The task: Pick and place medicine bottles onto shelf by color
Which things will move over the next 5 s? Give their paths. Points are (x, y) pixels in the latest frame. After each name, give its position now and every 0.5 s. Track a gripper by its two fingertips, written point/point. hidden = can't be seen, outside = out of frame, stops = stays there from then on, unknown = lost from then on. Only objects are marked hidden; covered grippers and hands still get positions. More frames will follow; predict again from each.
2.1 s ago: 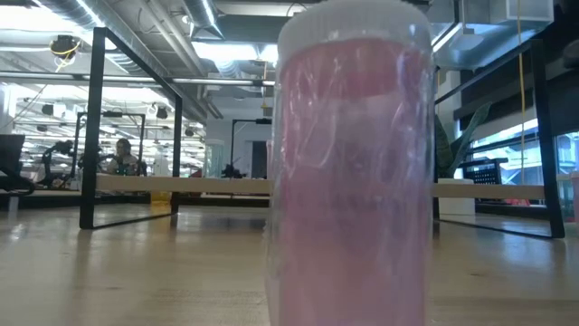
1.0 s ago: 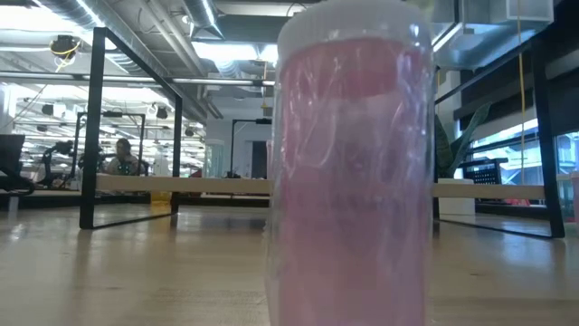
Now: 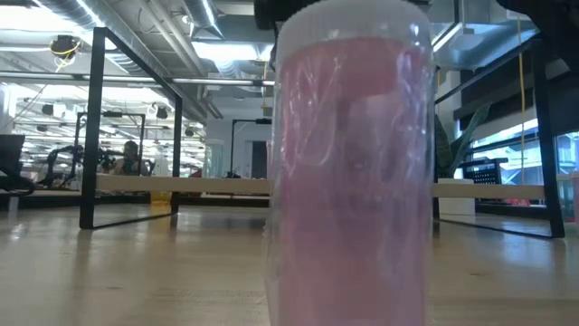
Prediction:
robot's right gripper: (323, 129)/(333, 131) (325, 140)/(334, 140) (328, 142)/(337, 143) (327, 142)/(337, 143) (323, 143)/(339, 144) (322, 117)/(339, 120) (316, 11)/(333, 29) outside outside outside outside

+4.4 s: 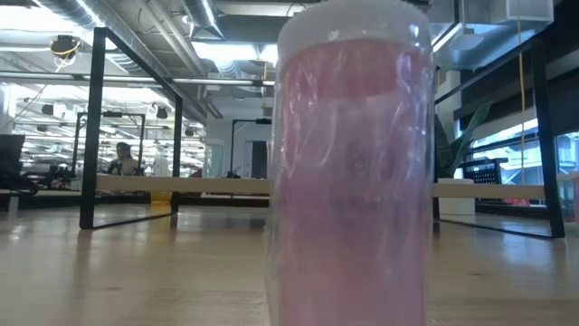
robot's left gripper: outside outside outside outside outside outside outside outside outside outside (148, 40)/(85, 12)

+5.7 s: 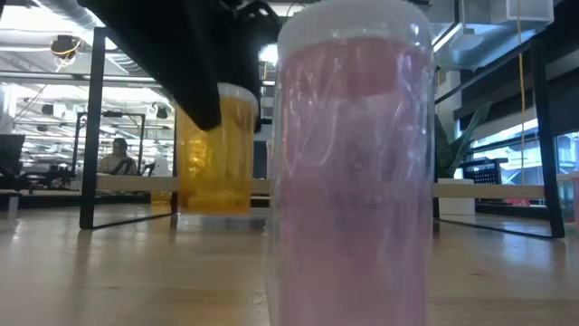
amber pill bottle: (215, 149) (212, 163) (208, 177) (211, 194) stops
robot's left gripper: (248, 132)/(214, 129) (247, 152)/(209, 152) (246, 153)/(208, 153) (253, 152)/(204, 151) (256, 100)/(203, 76) (171, 21)/outside outside outside outside outside outside
robot's right gripper: outside outside outside outside outside outside outside outside outside outside/(217, 17) outside/(214, 16)

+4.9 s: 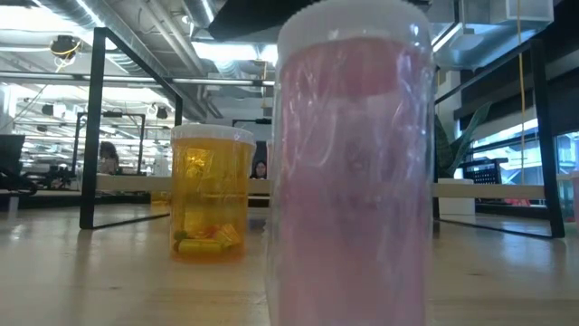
amber pill bottle: (211, 194) (211, 194) (211, 194) (211, 194) (208, 188) (209, 211) stops
robot's right gripper: outside/(214, 16) outside/(214, 16) outside/(215, 24) (207, 5)/(219, 51) (209, 113)/(215, 122) (201, 134)/(215, 139) (162, 44)/(235, 66) (161, 82)/(237, 85) outside/(232, 3) outside outside

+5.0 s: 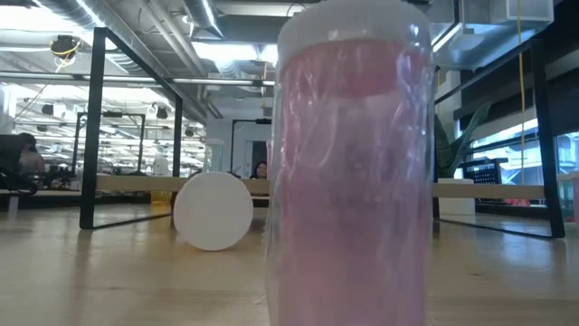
pink medicine bottle: (352, 177) (352, 177) (352, 177) (352, 177) (352, 177) (411, 161) (485, 142) (560, 123) hidden hidden hidden
robot's right gripper: outside outside/(333, 3) outside/(320, 58) outside/(319, 79) outside/(321, 74) (337, 9)/(323, 69) (354, 33)/(342, 68) outside/(548, 37) outside outside outside

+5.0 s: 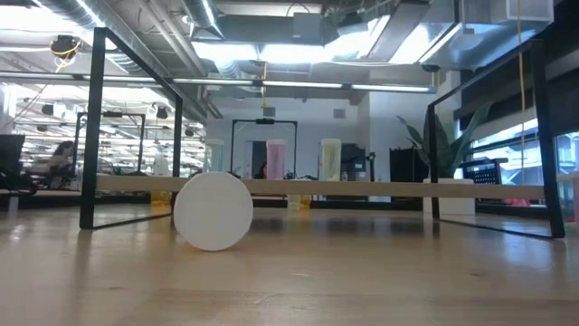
robot's right gripper: outside outside outside (363, 12)/(391, 45) (187, 71)/(251, 89) (168, 128)/(232, 126) (163, 129)/(235, 126) (139, 156)/(226, 156) (149, 157)/(233, 164) (153, 162)/(237, 171) (161, 188)/(244, 189)

